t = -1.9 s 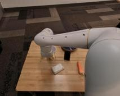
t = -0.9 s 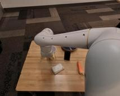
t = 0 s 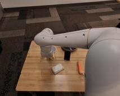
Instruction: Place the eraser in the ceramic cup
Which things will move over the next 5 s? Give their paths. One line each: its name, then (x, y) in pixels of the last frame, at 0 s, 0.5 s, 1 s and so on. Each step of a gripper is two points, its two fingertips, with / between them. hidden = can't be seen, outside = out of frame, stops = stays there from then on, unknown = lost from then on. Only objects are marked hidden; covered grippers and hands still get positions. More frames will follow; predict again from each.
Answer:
robot's right gripper: (42, 63)/(54, 61) (42, 63)/(54, 61) (42, 63)/(54, 61) (42, 63)/(54, 61) (42, 63)/(54, 61) (42, 63)/(54, 61) (42, 63)/(54, 61) (42, 63)/(54, 61) (45, 61)/(57, 60) (50, 61)/(62, 58) (53, 63)/(62, 55)

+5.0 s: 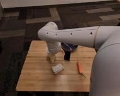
robot's right gripper: (53, 63)/(62, 55) (55, 62)/(62, 53) (55, 62)/(62, 53) (58, 61)/(65, 53) (61, 59)/(67, 51) (64, 57)/(69, 49) (65, 56)/(68, 48) (64, 57)/(67, 49) (64, 58)/(67, 50) (65, 54)/(66, 53) (65, 52)/(65, 52)

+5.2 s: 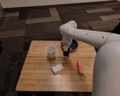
black eraser: (66, 52) (65, 47) (64, 46) (61, 41) (55, 41) (50, 43) (48, 45) (49, 45) (49, 46) (51, 49) (52, 50)
robot's right gripper: (64, 50)/(64, 49) (62, 45)/(63, 45) (62, 45)/(62, 45) (58, 40)/(58, 40) (51, 41)/(51, 40) (46, 44)/(46, 43) (45, 46)/(45, 45) (47, 46)/(47, 45) (48, 49)/(46, 42) (48, 51)/(45, 40) (48, 51)/(45, 40)

